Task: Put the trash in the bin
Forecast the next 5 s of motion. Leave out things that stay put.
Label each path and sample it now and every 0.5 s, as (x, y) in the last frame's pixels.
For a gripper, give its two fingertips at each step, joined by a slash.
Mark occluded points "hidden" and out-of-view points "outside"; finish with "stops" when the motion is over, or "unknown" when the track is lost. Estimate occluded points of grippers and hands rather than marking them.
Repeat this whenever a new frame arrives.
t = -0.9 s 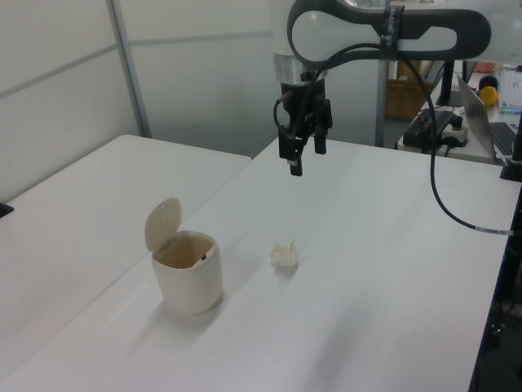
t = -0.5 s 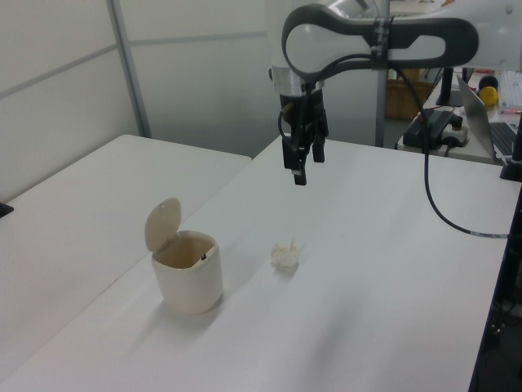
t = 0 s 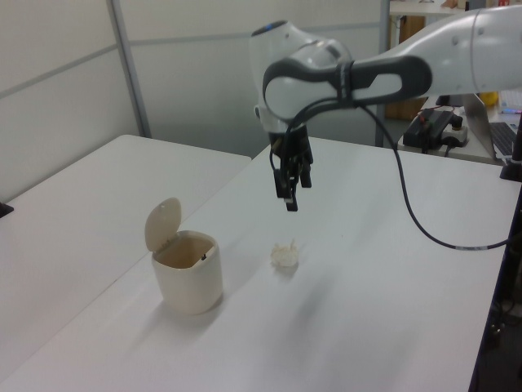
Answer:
crumpled white paper: (285, 256) (285, 256) (284, 253) (267, 235) (221, 217) (184, 261) hidden hidden hidden hidden hidden
gripper: (306, 188)/(293, 210) (293, 224)/(283, 246) (286, 254)/(283, 263) (273, 240)/(272, 241) (224, 222)/(223, 223) (186, 223)/(182, 230) (206, 211)/(195, 232) (280, 161)/(265, 182) (327, 131)/(306, 149) (331, 136)/(312, 156) (331, 136)/(311, 156)

